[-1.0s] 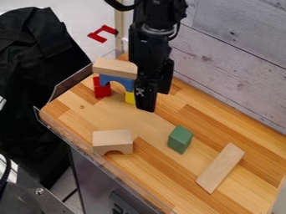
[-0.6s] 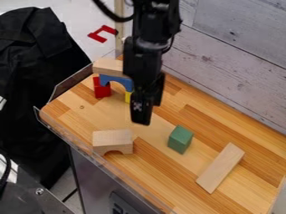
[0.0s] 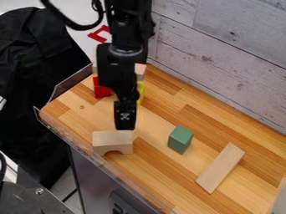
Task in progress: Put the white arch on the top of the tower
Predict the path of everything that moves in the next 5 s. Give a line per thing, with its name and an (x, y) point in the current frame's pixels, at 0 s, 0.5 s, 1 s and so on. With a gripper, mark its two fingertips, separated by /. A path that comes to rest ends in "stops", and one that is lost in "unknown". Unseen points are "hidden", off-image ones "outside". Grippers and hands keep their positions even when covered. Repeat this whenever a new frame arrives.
pale wooden arch block: (113, 142) (113, 142) (113, 142) (113, 144) (115, 145) (123, 131) (143, 78) (147, 40) (127, 46) (122, 52) (117, 57)
black robot gripper: (125, 129)/(131, 105) (122, 136)/(125, 112) (112, 143)/(114, 118) (116, 153)/(117, 131) (121, 158)/(121, 140) (128, 143)/(129, 128) (146, 91)/(149, 78) (150, 51)/(153, 41) (131, 57)/(134, 46) (125, 61)/(128, 51) (120, 65)/(123, 55)

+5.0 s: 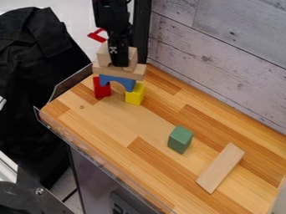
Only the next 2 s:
black robot gripper: (120, 65)/(123, 55) (119, 67)/(124, 53) (118, 65)/(125, 48) (132, 74)/(144, 57) (153, 95)/(174, 80)

